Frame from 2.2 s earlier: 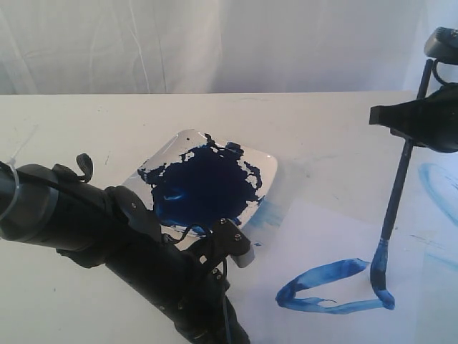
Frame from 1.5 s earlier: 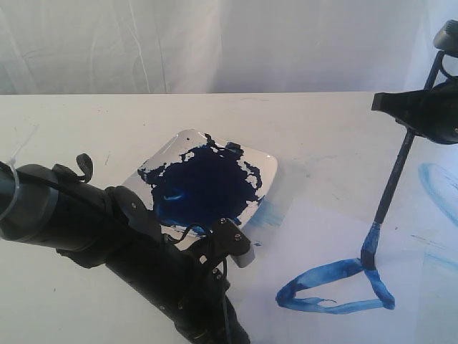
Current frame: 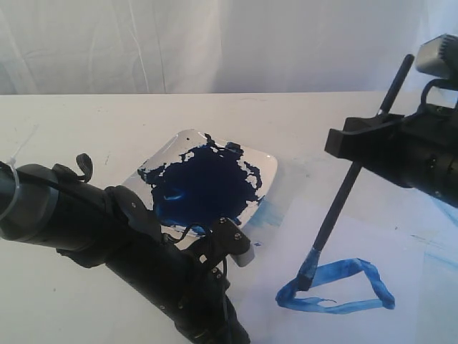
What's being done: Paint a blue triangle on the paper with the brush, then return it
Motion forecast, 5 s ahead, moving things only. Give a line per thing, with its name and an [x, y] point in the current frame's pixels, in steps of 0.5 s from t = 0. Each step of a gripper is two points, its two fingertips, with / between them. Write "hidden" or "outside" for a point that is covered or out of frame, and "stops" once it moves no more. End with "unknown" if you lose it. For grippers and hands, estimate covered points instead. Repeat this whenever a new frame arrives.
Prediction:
black paintbrush: [353, 173] [340, 178] [329, 183] [328, 188] [326, 193] [325, 197] [327, 201] [330, 203] [342, 200] [370, 190] [391, 182]
robot's right gripper: [346, 126]/[353, 127] [330, 133]/[337, 133] [316, 139]/[323, 138] [311, 145]/[319, 143] [308, 151]/[316, 149] [307, 155]/[314, 153] [305, 157]/[312, 154] [307, 169]/[314, 167] [309, 169]/[315, 166] [344, 167]/[351, 164] [371, 144]/[378, 142]

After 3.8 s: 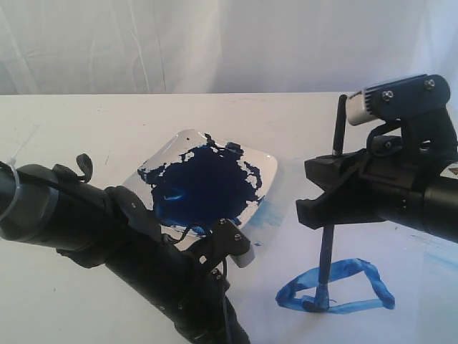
black paintbrush: [331, 204] [359, 194] [387, 183] [387, 184] [365, 184] [366, 163] [374, 138] [361, 133] [260, 106] [224, 123] [235, 140]
robot's left gripper: outside outside outside outside outside [248, 339]/[250, 341] [226, 274]/[228, 276] [99, 210]/[101, 212] outside outside outside
robot's right gripper: [307, 170]/[314, 167] [334, 162]/[341, 159] [366, 149]/[373, 147] [369, 144]/[377, 143] [352, 149]/[360, 149] [342, 132]/[349, 131] [356, 102]/[364, 101] [372, 74]/[378, 78] [266, 46]/[272, 50] [268, 84]/[271, 89] [272, 116]/[274, 121]

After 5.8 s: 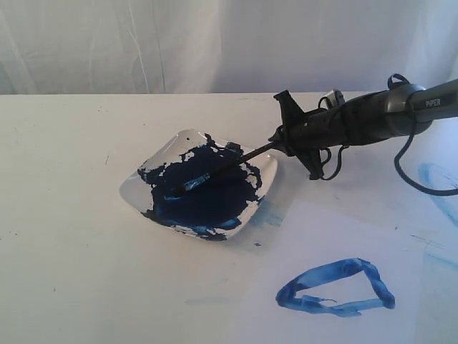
robot's right gripper: [272, 141]/[274, 146] [271, 145]/[273, 150] [262, 134]/[274, 161] [281, 132]/[300, 159] [328, 130]/[328, 131] [404, 68]/[404, 68] [435, 150]/[435, 150] [444, 178]/[445, 178] stops

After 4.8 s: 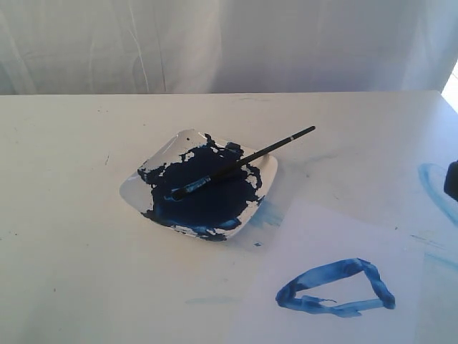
robot's right gripper: [445, 178]/[445, 178] [445, 178]/[445, 178] [445, 178]/[445, 178] [445, 178]/[445, 178] [445, 178]/[445, 178] [444, 181]/[444, 181] outside outside outside stops

